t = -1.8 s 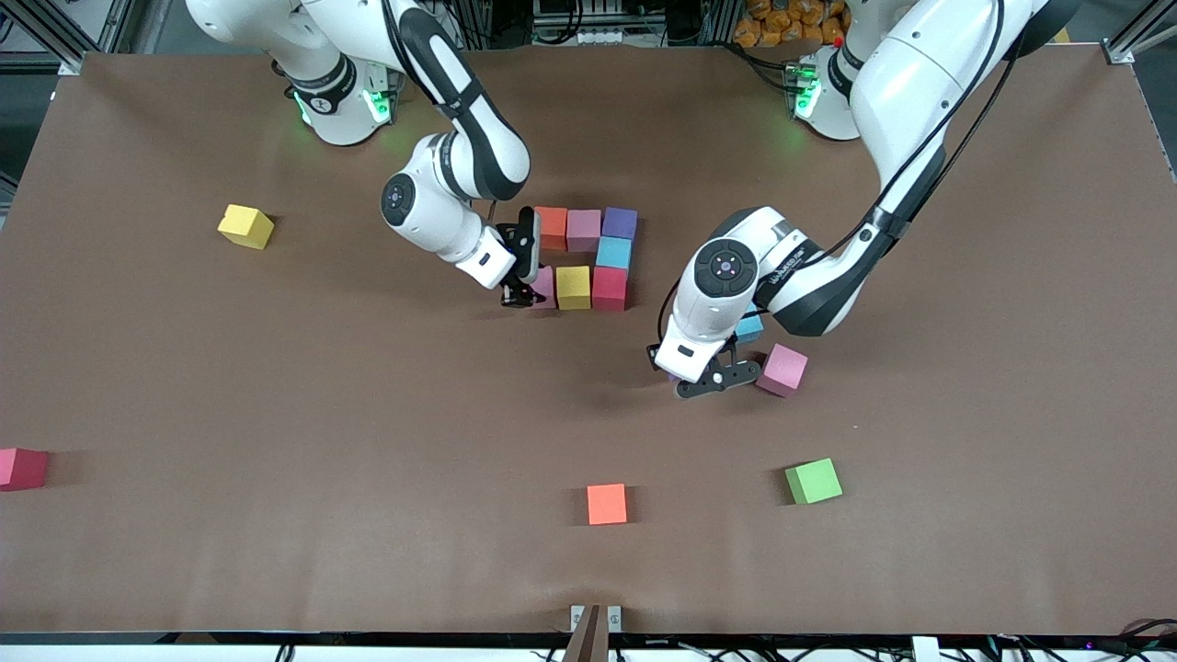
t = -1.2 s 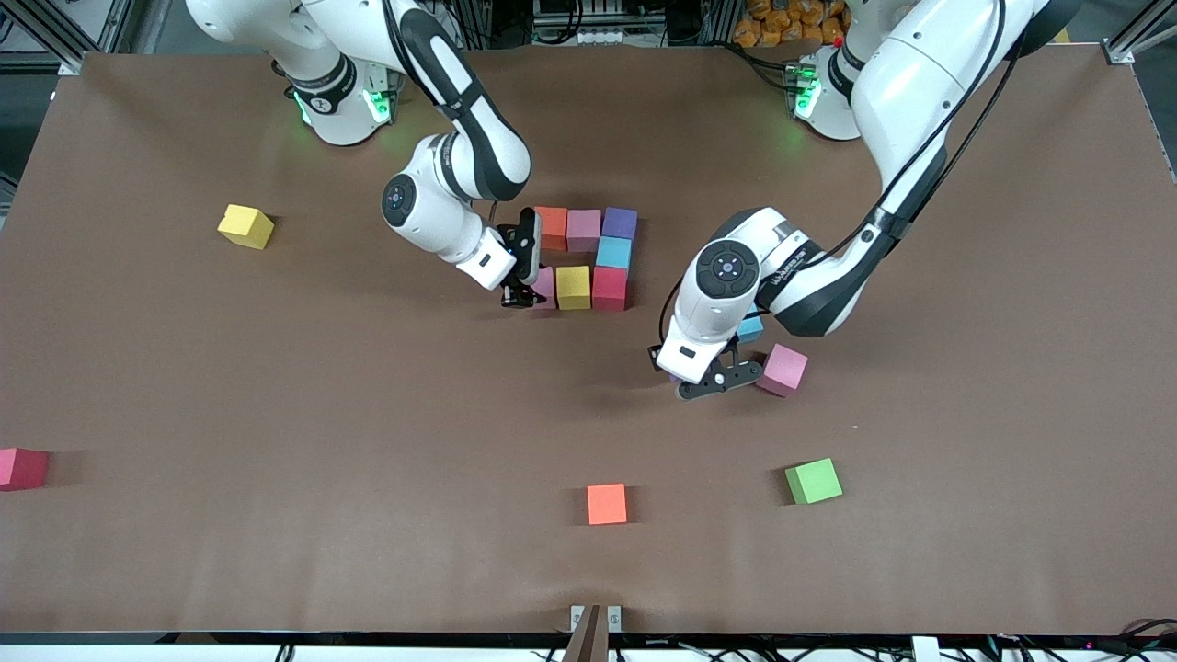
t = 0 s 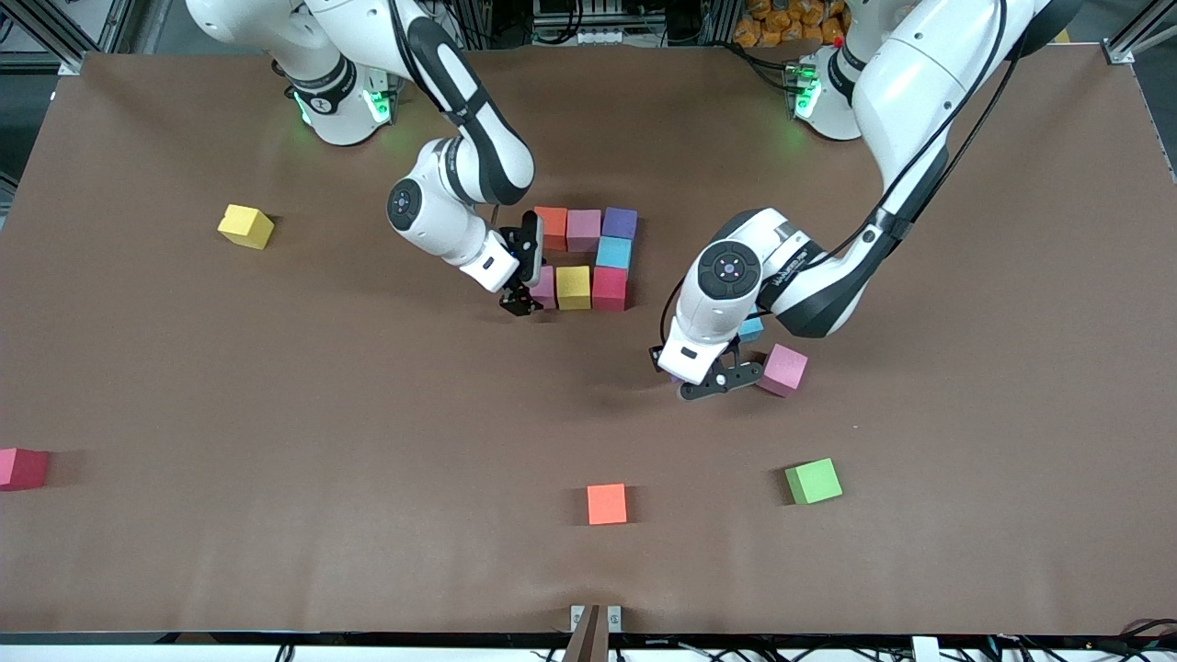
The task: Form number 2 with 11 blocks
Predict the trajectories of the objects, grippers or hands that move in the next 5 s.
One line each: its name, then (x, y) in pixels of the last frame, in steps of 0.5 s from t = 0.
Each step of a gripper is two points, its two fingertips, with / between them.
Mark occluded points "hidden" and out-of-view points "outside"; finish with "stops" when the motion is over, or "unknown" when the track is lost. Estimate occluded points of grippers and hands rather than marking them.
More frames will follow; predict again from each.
purple block: (684, 368) (684, 368) hidden (669, 364) (669, 364) (669, 364) (661, 364) (631, 360) (590, 347) (562, 336) (551, 332)
robot's left gripper: (671, 369)/(701, 360) (665, 366)/(696, 358) (638, 352)/(669, 346) (651, 361)/(682, 354) (651, 361)/(682, 354) (645, 359)/(676, 353) (639, 360)/(670, 353) (610, 357)/(641, 351) (575, 349)/(605, 343) (545, 342)/(575, 338) (534, 334)/(564, 331)
robot's right gripper: (540, 304)/(543, 264) (541, 306)/(543, 263) (538, 309)/(541, 265) (536, 309)/(541, 264) (533, 308)/(537, 261) (511, 320)/(515, 272) (457, 348)/(461, 299) (331, 434)/(351, 386) (258, 457)/(298, 411) (270, 439)/(323, 406) (254, 405)/(314, 384)

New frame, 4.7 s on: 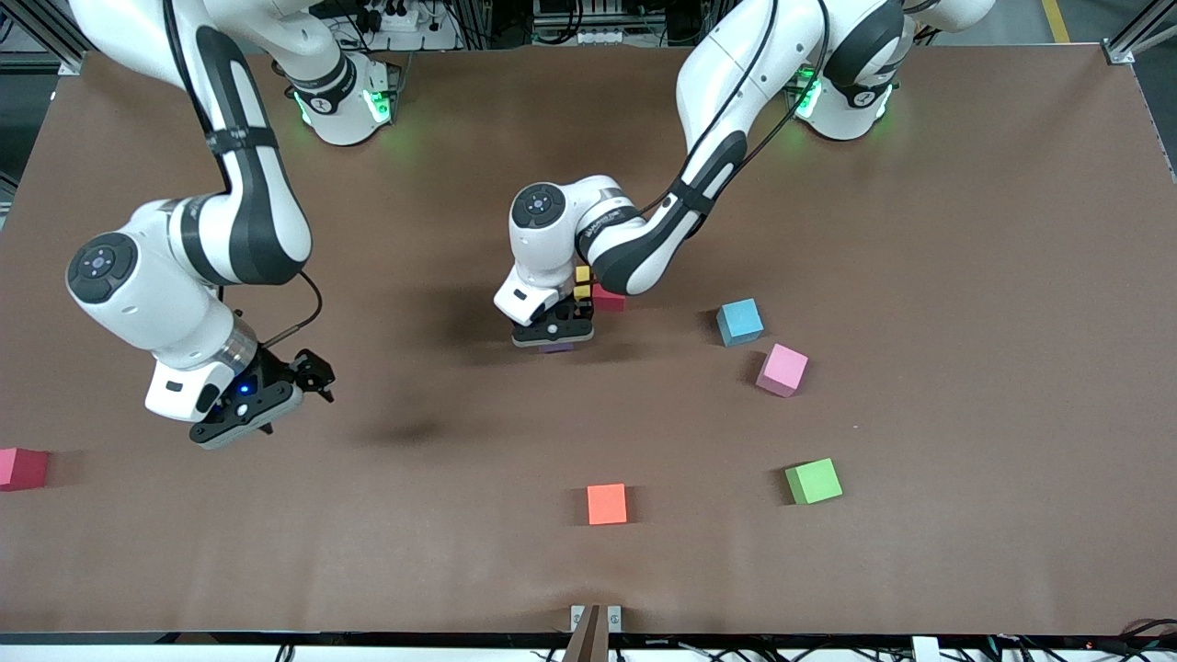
robot's left gripper: (539, 337)/(569, 334) (533, 334)/(562, 332) (527, 331)/(557, 330) (526, 329)/(555, 328) (526, 329)/(555, 327) (517, 331)/(563, 327) (510, 335)/(557, 330) (539, 377)/(590, 362) (674, 436)/(719, 403) (780, 464)/(825, 431) (778, 462)/(826, 442)
robot's right gripper: (271, 428)/(327, 399) (234, 399)/(294, 379) (213, 383)/(274, 370) (198, 369)/(262, 360) (178, 337)/(245, 330) (165, 294)/(233, 288) (174, 275)/(242, 272) (160, 267)/(229, 262) stops

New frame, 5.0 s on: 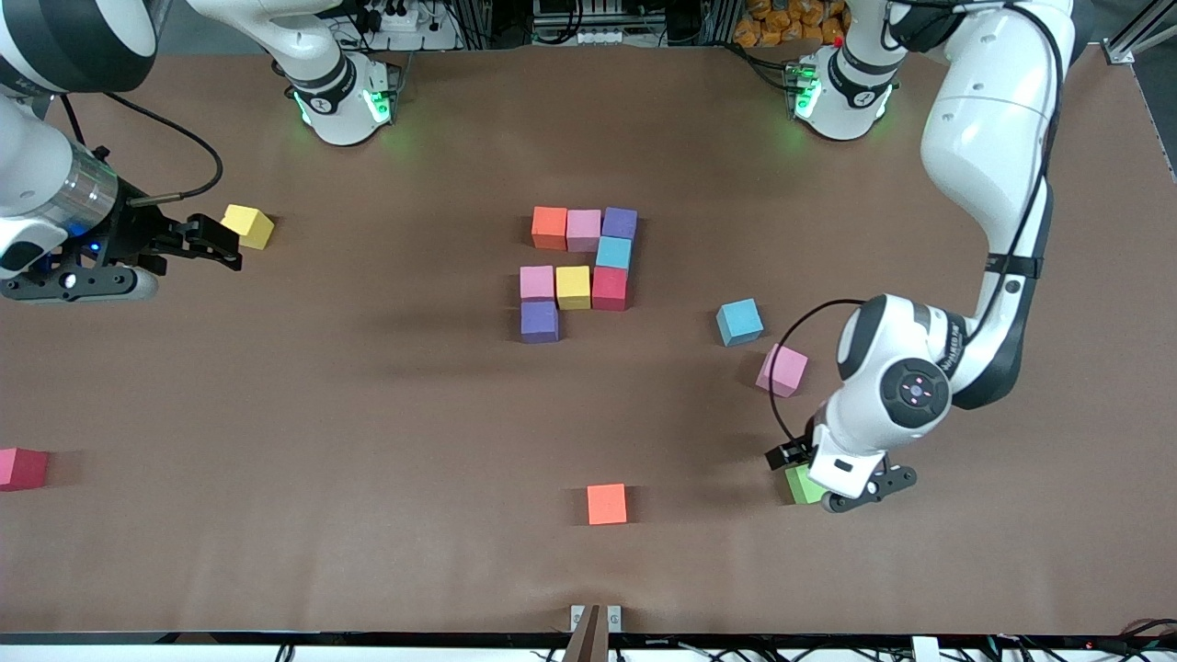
green block: (813, 482) (813, 482) (811, 482) (809, 485) (793, 474) (787, 472) (738, 452) (666, 423) (603, 396) (570, 377) (557, 365)
robot's left gripper: (780, 462)/(829, 443) (791, 481)/(838, 464) (791, 490)/(836, 473) (798, 492)/(826, 479) (780, 479)/(809, 464) (772, 477)/(799, 458) (738, 465)/(765, 446) (651, 425)/(679, 408) (585, 403)/(612, 388) (552, 381)/(579, 369) (536, 365)/(565, 355)
robot's right gripper: (169, 269)/(238, 264) (223, 307)/(291, 296) (360, 375)/(422, 354) (462, 437)/(518, 412) (478, 468)/(535, 449) (467, 487)/(525, 469) (365, 463)/(426, 451) (260, 423)/(321, 420) (191, 359)/(253, 363) (97, 305)/(165, 311) (90, 293)/(158, 300)

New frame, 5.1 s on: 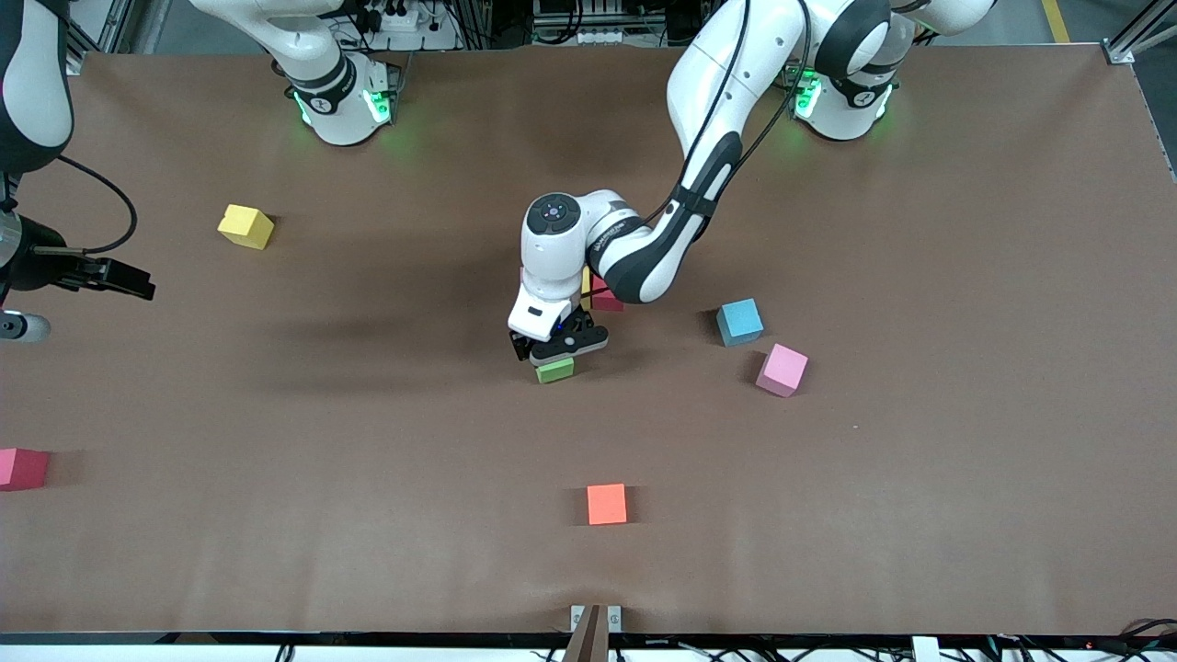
robot's left gripper: (536, 364)/(565, 355) (534, 362)/(563, 354) (529, 360)/(558, 353) (528, 360)/(557, 352) (518, 360)/(563, 349) (512, 361)/(558, 350) (515, 361)/(562, 348) (552, 368)/(597, 348) (652, 380)/(693, 351) (696, 328)/(737, 304) (724, 330)/(766, 309)
robot's right gripper: (83, 286)/(151, 294) (90, 283)/(158, 291) (91, 283)/(158, 290) (93, 283)/(161, 290) (93, 284)/(162, 290) (94, 284)/(163, 290) (97, 284)/(166, 290) (101, 285)/(170, 290) (117, 302)/(188, 296) (111, 293)/(184, 286) (110, 290)/(182, 284)

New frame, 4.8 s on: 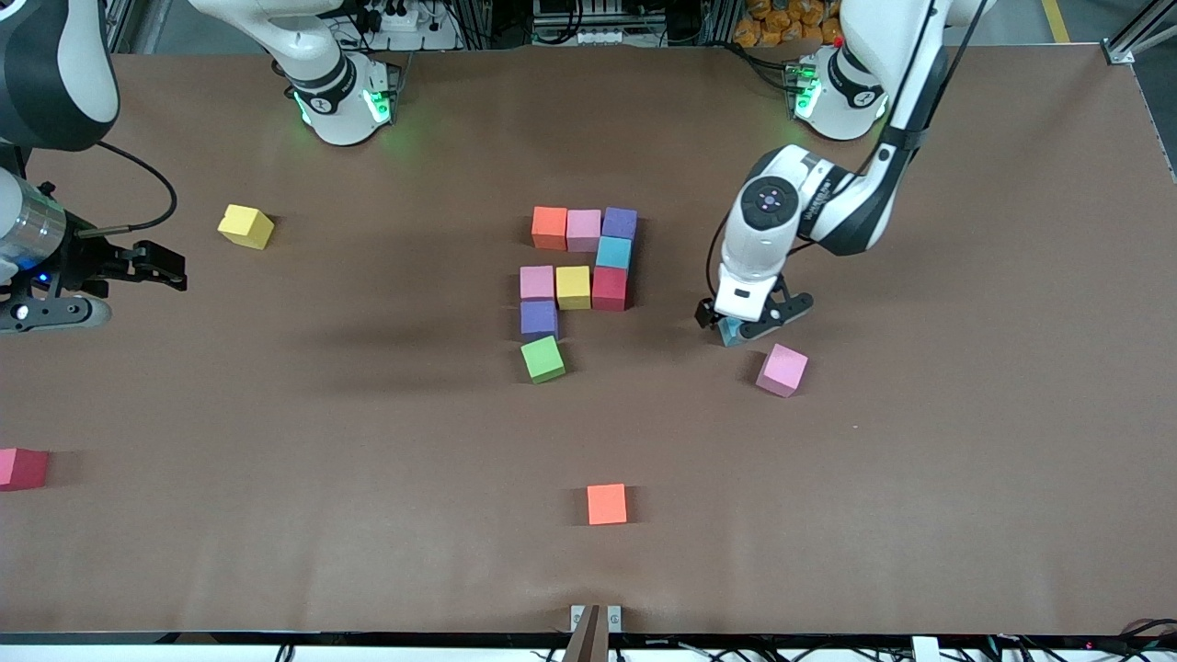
light blue block: (739, 322) (740, 325) (741, 328) (722, 332) (685, 338) (648, 344) (618, 349) (610, 355) (592, 352) (585, 353) (580, 356)
robot's left gripper: (712, 326)/(754, 304) (723, 330)/(765, 310) (722, 332)/(756, 315) (720, 347)/(742, 330) (690, 362)/(702, 339) (647, 368)/(651, 340) (619, 363)/(615, 336) (613, 369)/(606, 343) (595, 365)/(589, 338) (588, 367)/(583, 341) (582, 370)/(578, 343)
robot's right gripper: (111, 291)/(182, 284) (107, 286)/(180, 279) (103, 294)/(176, 287) (112, 297)/(186, 288) (165, 309)/(234, 295) (157, 317)/(226, 305) (155, 317)/(223, 305) (148, 316)/(217, 304) (146, 315)/(215, 303) (124, 316)/(192, 307) (126, 316)/(195, 307)

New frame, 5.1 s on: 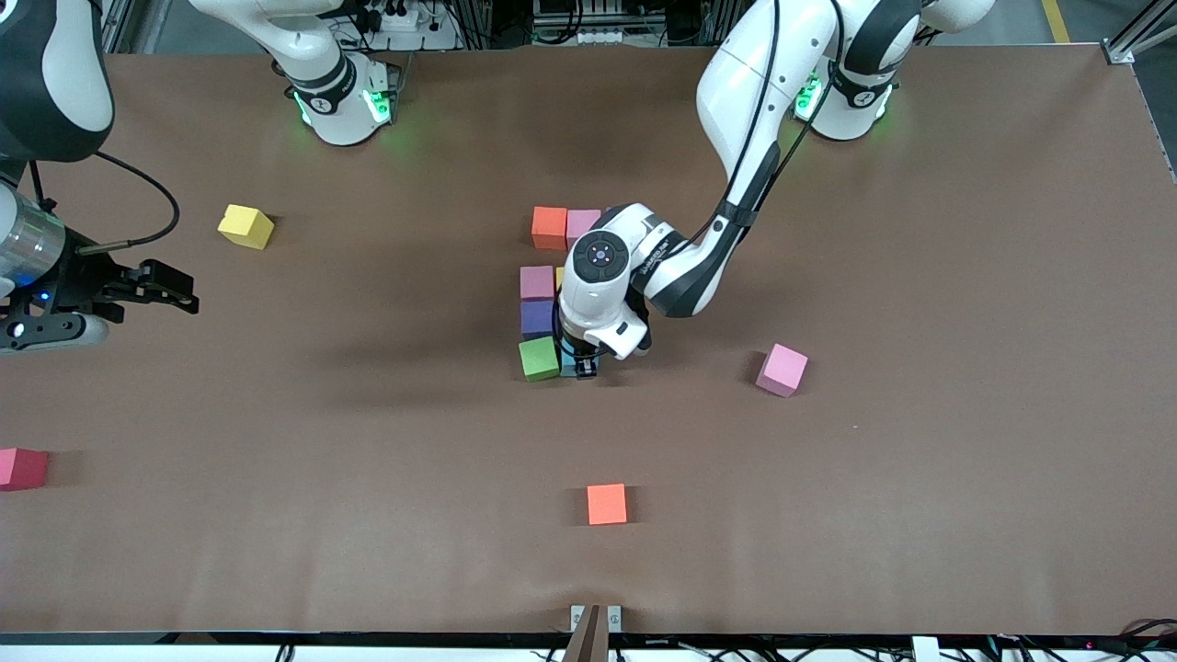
robot's left gripper: (580, 370)/(576, 344) (579, 373)/(575, 347) (578, 378)/(575, 340) (575, 380)/(572, 336) (573, 379)/(571, 335) (575, 374)/(576, 329) (575, 374)/(576, 328) (586, 371)/(589, 324) (652, 398)/(658, 349) (726, 391)/(737, 342) (762, 370)/(782, 325)

